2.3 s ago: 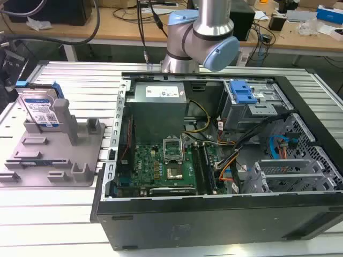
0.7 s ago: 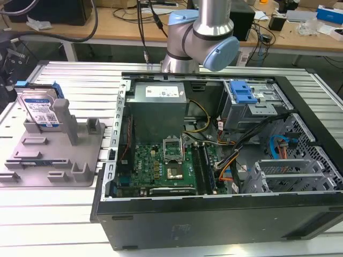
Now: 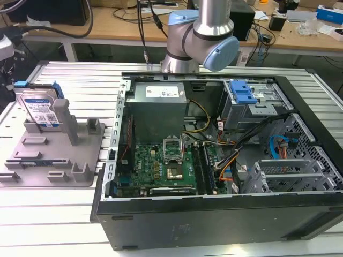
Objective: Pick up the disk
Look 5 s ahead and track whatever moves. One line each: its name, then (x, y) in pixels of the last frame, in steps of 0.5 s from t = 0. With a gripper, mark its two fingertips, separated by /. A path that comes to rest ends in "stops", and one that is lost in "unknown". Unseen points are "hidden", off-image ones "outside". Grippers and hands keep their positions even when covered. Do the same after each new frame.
black two-finger gripper: (12, 101)/(17, 92) (12, 101)/(14, 92) (12, 101)/(12, 92) (11, 102)/(10, 92) (10, 102)/(9, 92) (10, 103)/(8, 91) (9, 104)/(9, 91) (7, 106)/(10, 91) (6, 107)/(12, 92) (4, 109)/(13, 92) (4, 109)/(15, 92)

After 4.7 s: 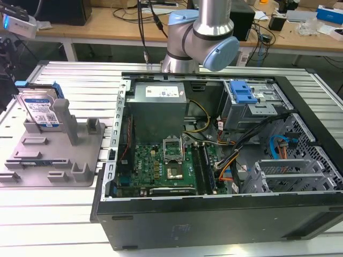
black two-finger gripper: (4, 109)/(14, 92) (4, 108)/(15, 91) (7, 103)/(18, 88) (11, 95)/(21, 82) (10, 92)/(21, 80) (10, 88)/(20, 78) (10, 85)/(20, 77) stops

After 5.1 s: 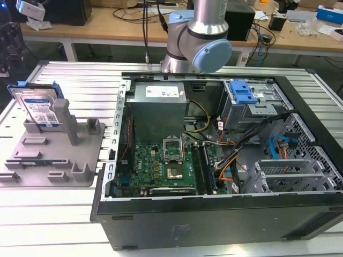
black two-finger gripper: (11, 84)/(19, 77) (12, 87)/(20, 79) (14, 89)/(22, 81) (16, 91)/(24, 83) (17, 92)/(25, 84) (18, 93)/(25, 85) (18, 94)/(26, 86) (19, 95)/(26, 87) (20, 96)/(27, 88) stops

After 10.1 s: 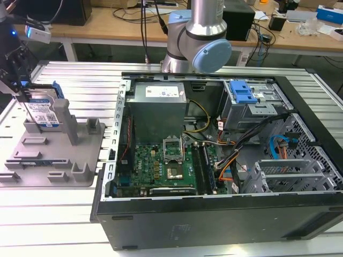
hard disk in blue caddy: (41, 107) (41, 107) (41, 106) (40, 106) (40, 105) (40, 105) (38, 99) (33, 88) (27, 76) (22, 63) (18, 54)
black two-finger gripper: (24, 101)/(27, 94) (24, 101)/(27, 94) (24, 101)/(27, 94) (23, 100)/(27, 93) (23, 99)/(27, 92) (23, 98)/(26, 92) (20, 92)/(23, 85) (13, 78)/(17, 71) (7, 65)/(10, 58) outside outside

